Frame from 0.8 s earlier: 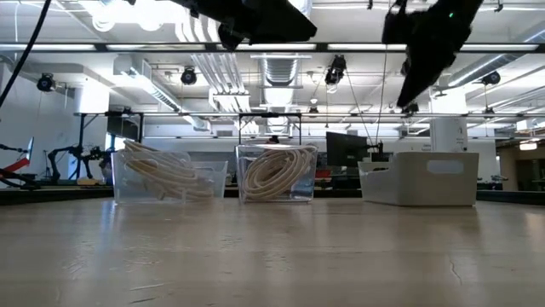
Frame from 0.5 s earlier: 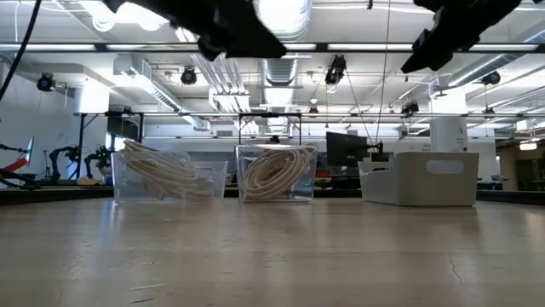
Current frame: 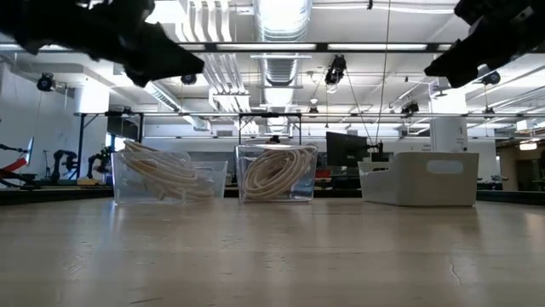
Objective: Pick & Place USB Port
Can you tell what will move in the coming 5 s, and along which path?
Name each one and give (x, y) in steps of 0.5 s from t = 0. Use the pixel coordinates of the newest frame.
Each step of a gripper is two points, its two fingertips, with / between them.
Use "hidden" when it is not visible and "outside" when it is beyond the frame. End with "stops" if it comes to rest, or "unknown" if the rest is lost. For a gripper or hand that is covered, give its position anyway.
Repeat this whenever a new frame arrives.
robot's left gripper: (204, 66)/(206, 62) (164, 75)/(164, 70) (159, 60)/(159, 55) (152, 55)/(151, 51) (143, 68)/(142, 64) (136, 84)/(136, 81) (138, 94)/(138, 91) stops
robot's right gripper: (432, 68)/(426, 73) (436, 38)/(430, 44) (440, 39)/(435, 44) (446, 49)/(440, 53) (446, 58)/(441, 61) (444, 66)/(440, 69) stops

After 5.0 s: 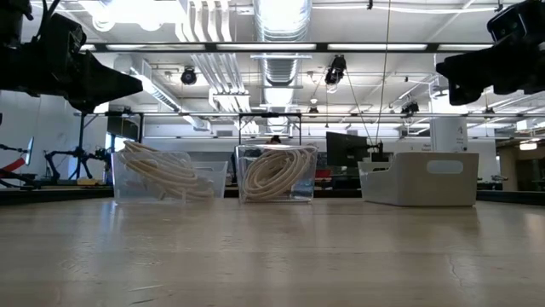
robot's right gripper: (444, 66)/(438, 69) (445, 63)/(438, 67) (444, 69)/(438, 73) (443, 80)/(436, 85) (442, 87)/(436, 91) stops

